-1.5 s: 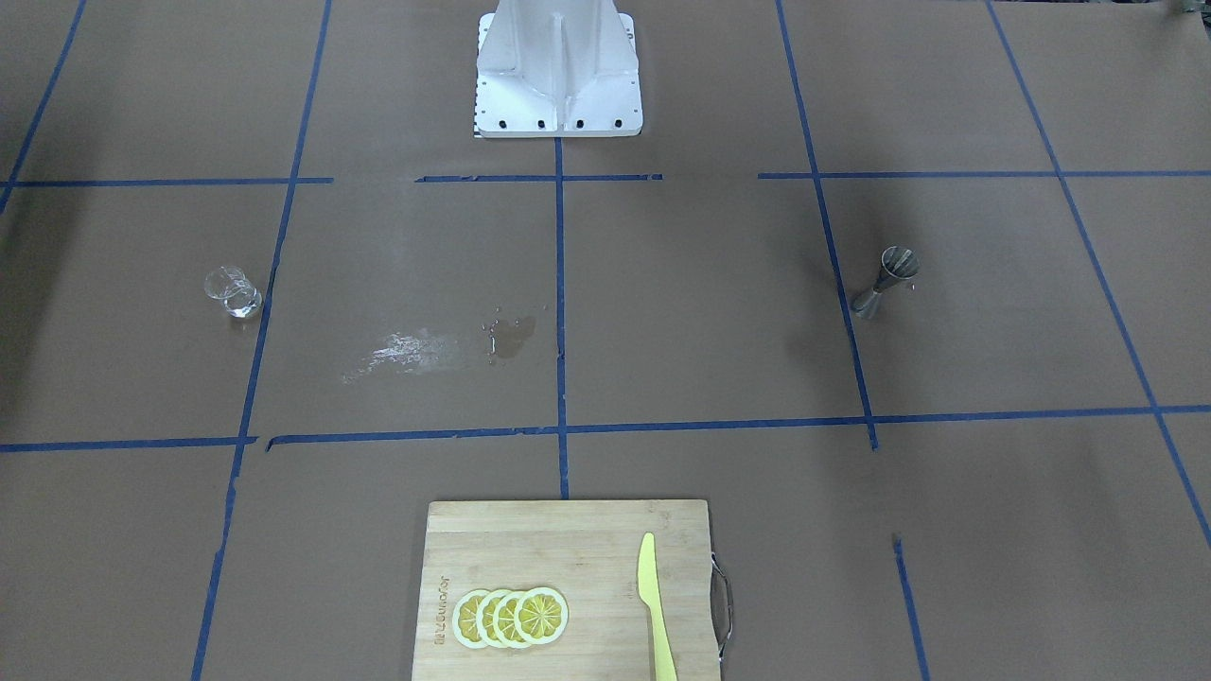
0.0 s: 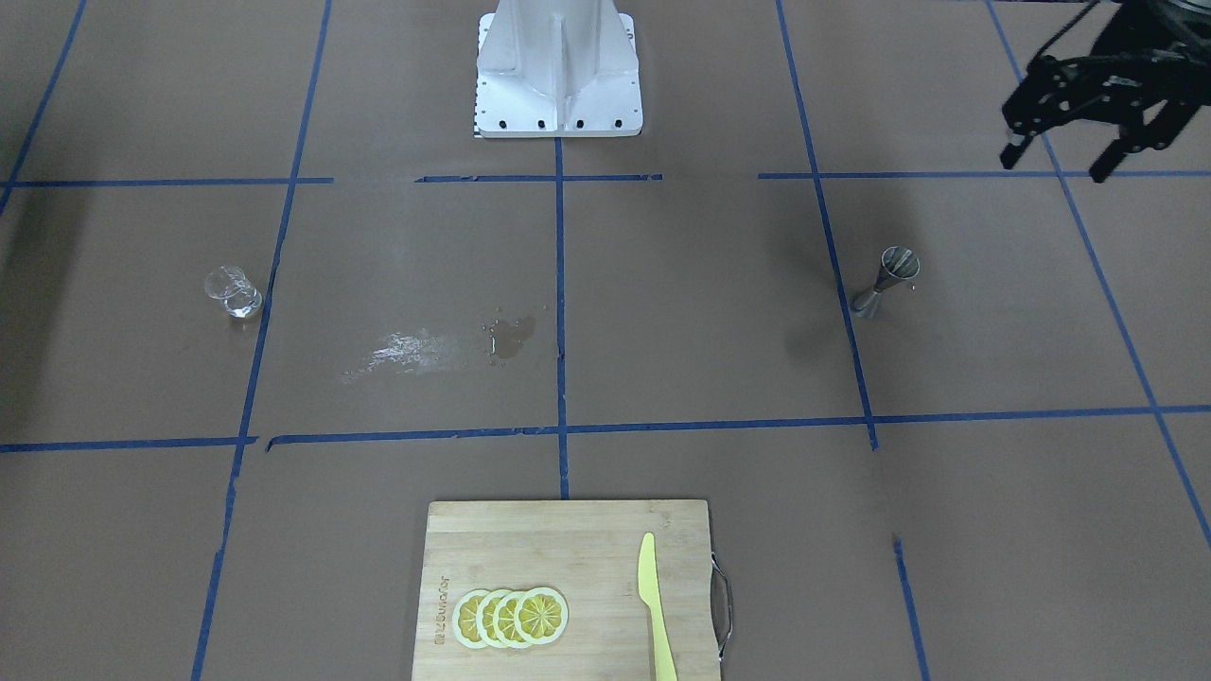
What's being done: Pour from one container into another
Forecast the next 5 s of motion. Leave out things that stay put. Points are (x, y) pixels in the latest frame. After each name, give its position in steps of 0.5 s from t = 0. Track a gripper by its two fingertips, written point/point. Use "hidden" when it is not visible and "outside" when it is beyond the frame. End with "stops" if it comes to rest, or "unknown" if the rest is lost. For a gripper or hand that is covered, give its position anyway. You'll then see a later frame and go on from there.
robot's left gripper: (1091, 178)/(1007, 165) (953, 164)/(885, 157) (912, 168)/(851, 170) (909, 193)/(853, 204) (894, 228)/(840, 238) (902, 249)/(847, 259) (891, 263)/(837, 273) (895, 269)/(840, 279) (903, 273)/(850, 284) (907, 280)/(856, 291) (900, 288)/(854, 298)
robot's right gripper: outside outside outside outside outside (8, 172)/outside (40, 156)/outside (97, 144)/(19, 142) (144, 148)/(69, 145) (158, 145)/(83, 144) (159, 145)/(84, 144)

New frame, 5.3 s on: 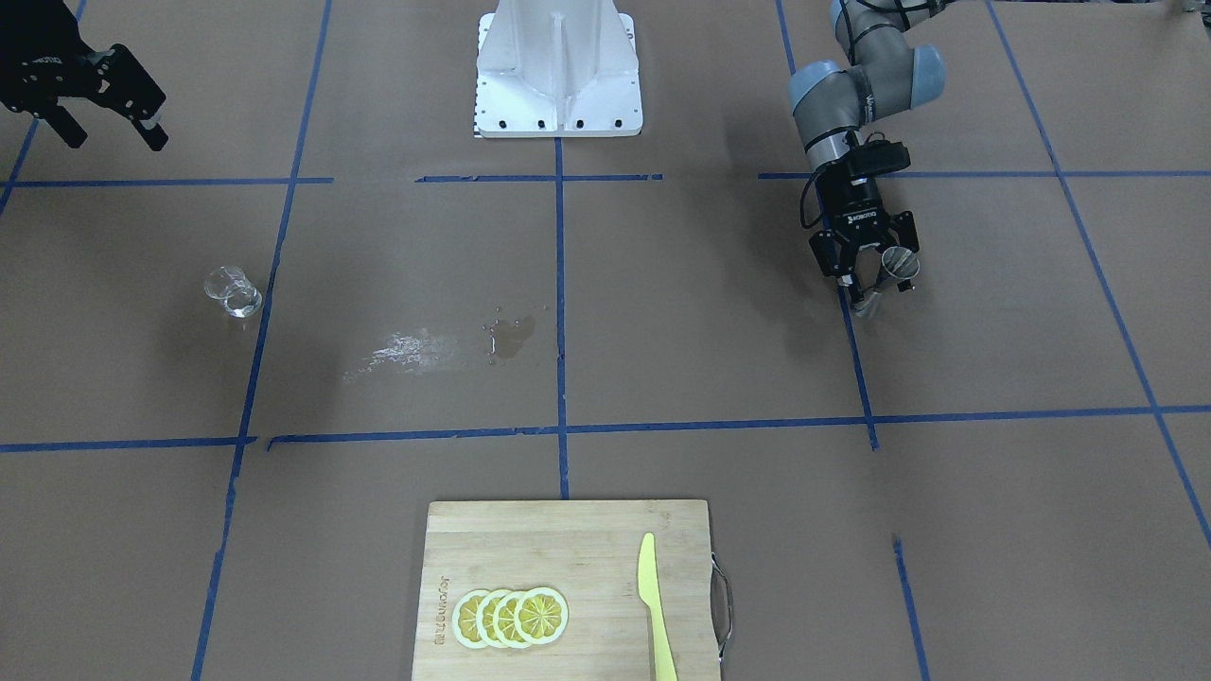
steel jigger: (885, 280) (885, 280) (878, 276) (867, 269) (855, 262) (830, 263) (802, 266) (774, 268) (768, 271) stops
robot's left gripper: (905, 292)/(861, 302) (907, 299)/(866, 309) (893, 308)/(876, 312) (897, 305)/(884, 309) (868, 292)/(854, 295) (826, 290)/(811, 291) (785, 301)/(769, 300) (771, 304)/(755, 302) stops
robot's right gripper: (159, 145)/(85, 144) (160, 145)/(85, 144) (160, 145)/(85, 144) (160, 145)/(85, 145) (182, 157)/(106, 159) (213, 167)/(136, 171) (240, 192)/(165, 200) (236, 230)/(165, 241) (252, 259)/(180, 267) (261, 278)/(190, 284) (275, 289)/(205, 294)

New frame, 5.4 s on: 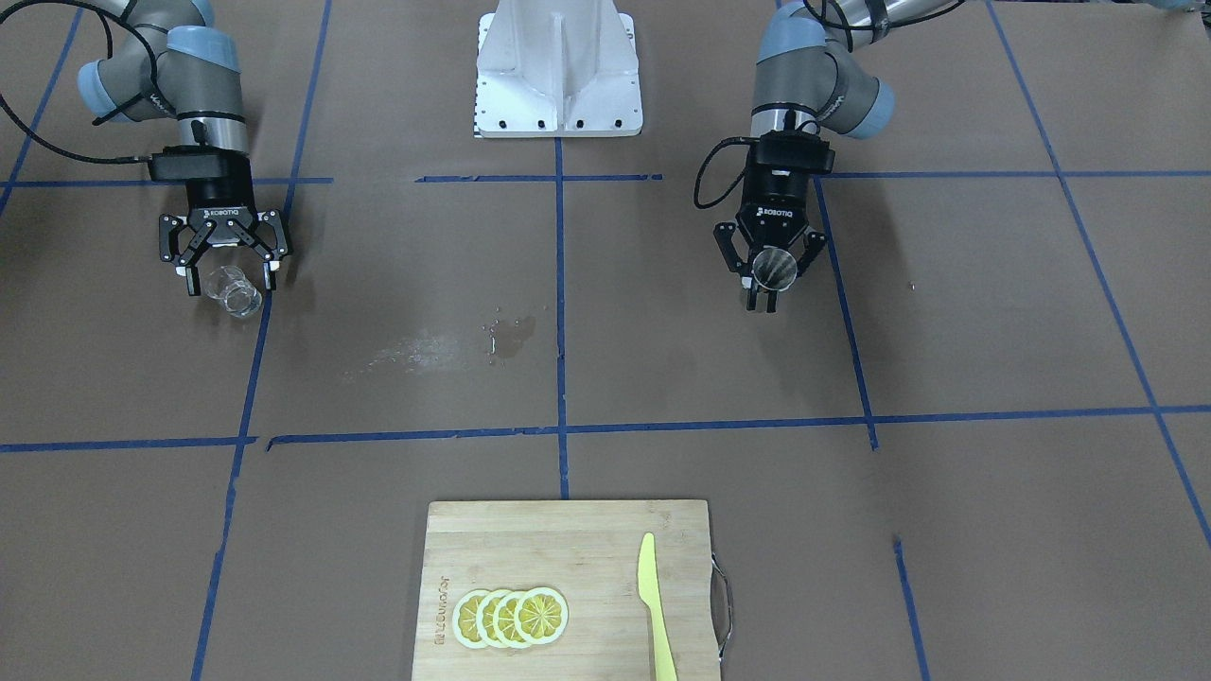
clear glass cup: (233, 293) (233, 293) (233, 293) (233, 293) (234, 292) (241, 287) (252, 280) (275, 276) (318, 282) (359, 280) (399, 267)
steel jigger: (768, 276) (768, 276) (768, 276) (768, 276) (768, 276) (768, 276) (763, 274) (732, 263) (670, 243) (621, 228) (590, 222)
robot's left gripper: (769, 312)/(753, 310) (769, 311)/(753, 309) (769, 311)/(753, 309) (769, 311)/(753, 309) (769, 311)/(753, 309) (769, 311)/(753, 309) (766, 310)/(749, 308) (739, 305)/(723, 302) (674, 279)/(658, 275) (623, 265)/(609, 261) (590, 254)/(577, 248)
robot's right gripper: (271, 292)/(201, 298) (271, 294)/(204, 299) (267, 298)/(209, 302) (268, 298)/(210, 302) (267, 298)/(211, 303) (261, 302)/(224, 305) (274, 292)/(238, 298) (289, 282)/(250, 291) (342, 295)/(301, 307) (394, 282)/(354, 297) (428, 267)/(390, 283)

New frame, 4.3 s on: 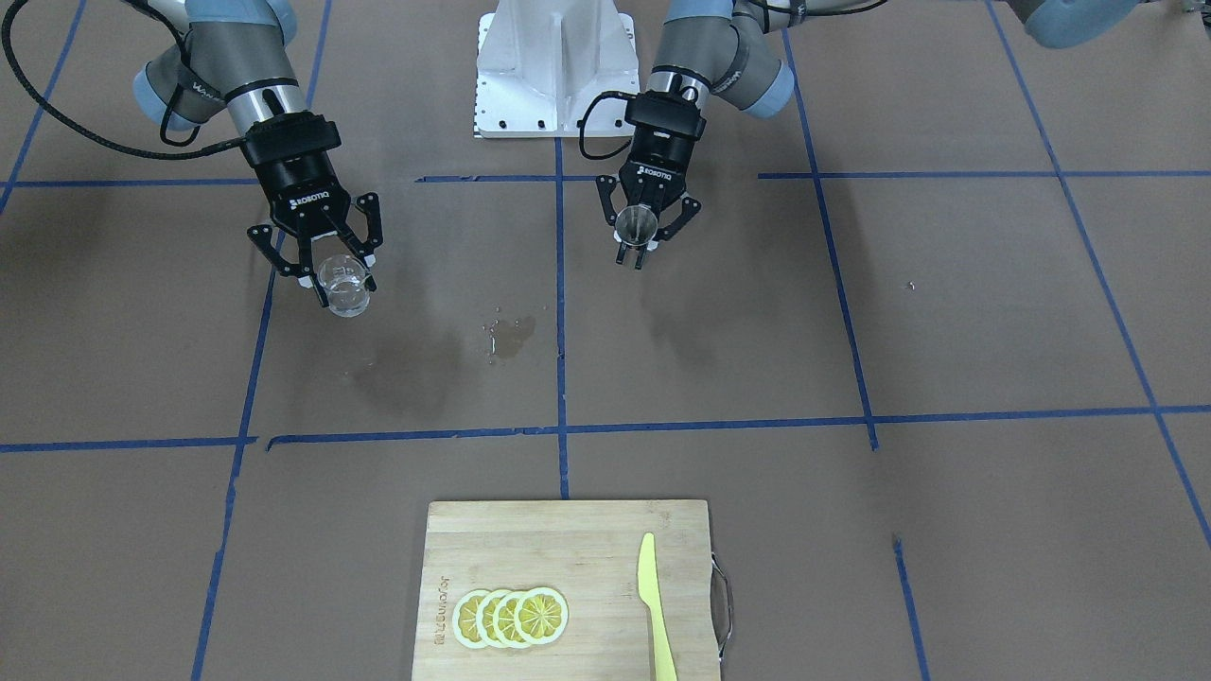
clear glass cup: (342, 286) (382, 273) (422, 260) (444, 245) (449, 228) (452, 216) (450, 217) (449, 217) (457, 215) stops
steel jigger: (634, 231) (603, 225) (572, 219) (550, 217) (538, 218) (528, 220) (522, 222) (516, 225) stops
robot's left gripper: (637, 268)/(623, 264) (605, 258)/(592, 253) (569, 251)/(557, 243) (549, 246)/(537, 238) (536, 250)/(525, 242) (528, 252)/(516, 243) (520, 252)/(509, 244) (517, 256)/(506, 248) stops
robot's right gripper: (369, 291)/(329, 306) (419, 271)/(380, 287) (447, 261)/(410, 278) (476, 250)/(443, 268) (478, 226)/(448, 244) (470, 219)/(444, 237) (467, 223)/(441, 239) (468, 221)/(445, 236) (471, 220)/(452, 231) (477, 215)/(463, 222) (469, 218)/(459, 222)

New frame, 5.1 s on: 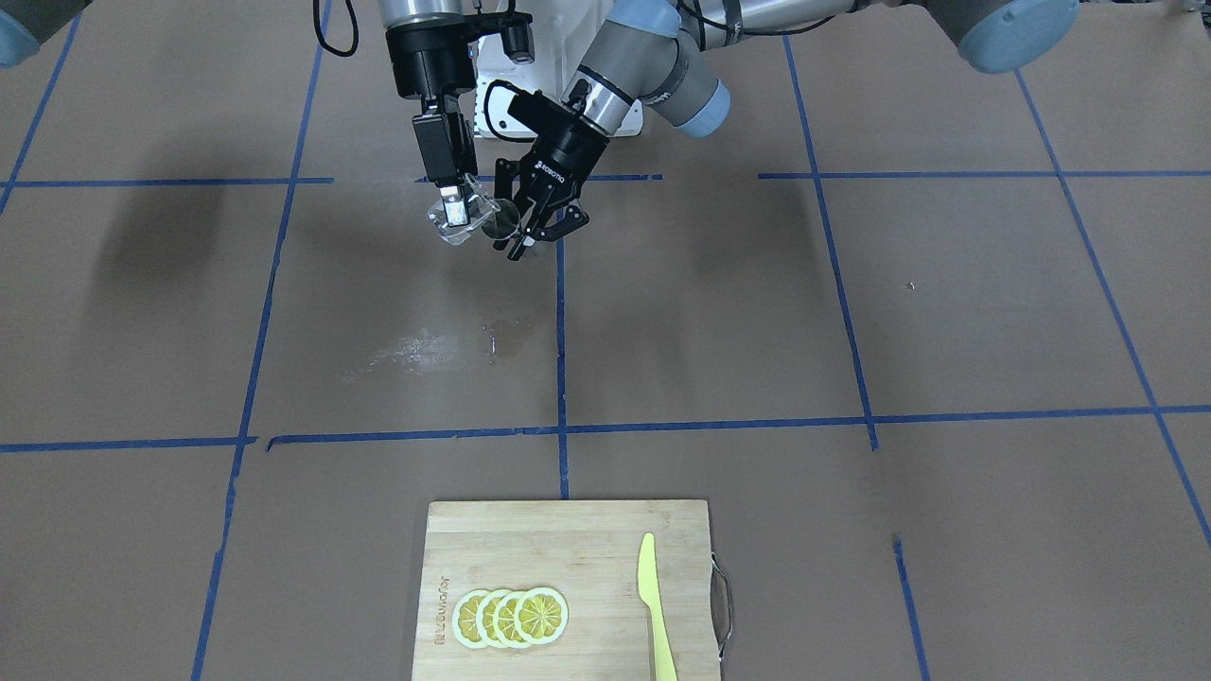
clear glass cup: (460, 212) (459, 211) (458, 210) (452, 208) (458, 203) (464, 199) (471, 194) (474, 189) (437, 197) (365, 220) (293, 242)
steel jigger: (509, 225) (509, 226) (509, 227) (507, 227) (507, 227) (507, 227) (507, 227) (507, 226) (522, 224) (551, 222) (580, 220)
robot's left gripper: (511, 257)/(499, 249) (510, 257)/(499, 248) (509, 257)/(498, 248) (510, 257)/(498, 249) (510, 258)/(499, 250) (510, 258)/(499, 250) (510, 258)/(499, 250) (509, 257)/(498, 249) (506, 255)/(495, 246) (504, 249)/(492, 240) (552, 248)/(539, 239)
robot's right gripper: (469, 218)/(460, 222) (470, 216)/(464, 218) (464, 217)/(462, 217) (458, 217)/(457, 216) (462, 211)/(463, 209) (466, 207)/(468, 204) (474, 203)/(472, 200) (482, 194)/(470, 191) (469, 201)/(445, 200) (399, 230)/(356, 236) (321, 252)/(272, 262)

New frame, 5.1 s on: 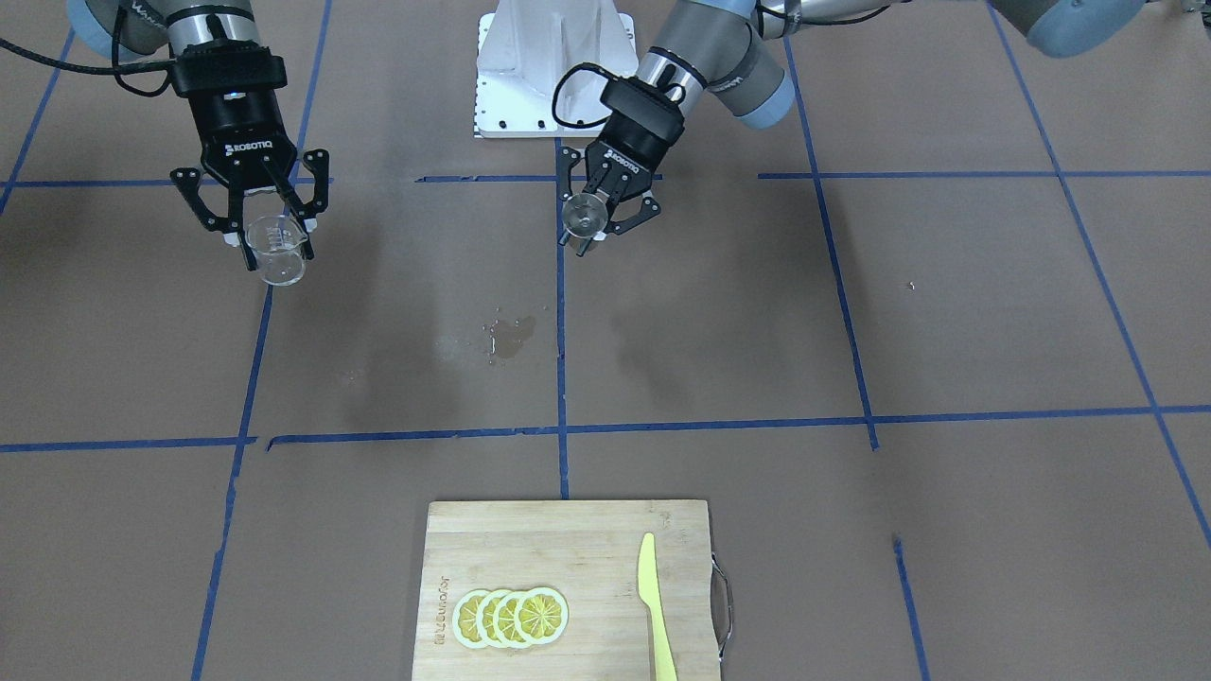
clear glass cup: (276, 248) (245, 260) (214, 273) (183, 285) (181, 295) (180, 305) stops
steel jigger: (587, 219) (687, 235) (787, 251) (887, 266) (901, 273) (912, 280) (921, 281) (929, 276) (936, 271) (945, 270) (955, 272)
robot's left gripper: (578, 253)/(565, 245) (710, 278)/(695, 273) (848, 287)/(833, 286) (891, 301)/(876, 301) (903, 313)/(889, 315) (918, 314)/(906, 317) (920, 312)/(907, 315) (922, 310)/(910, 314) (933, 300)/(921, 305) (955, 297)/(944, 302) (967, 301)/(956, 306)
robot's right gripper: (306, 259)/(257, 269) (279, 275)/(232, 285) (222, 293)/(178, 297) (202, 304)/(160, 307) (211, 320)/(171, 325) stops

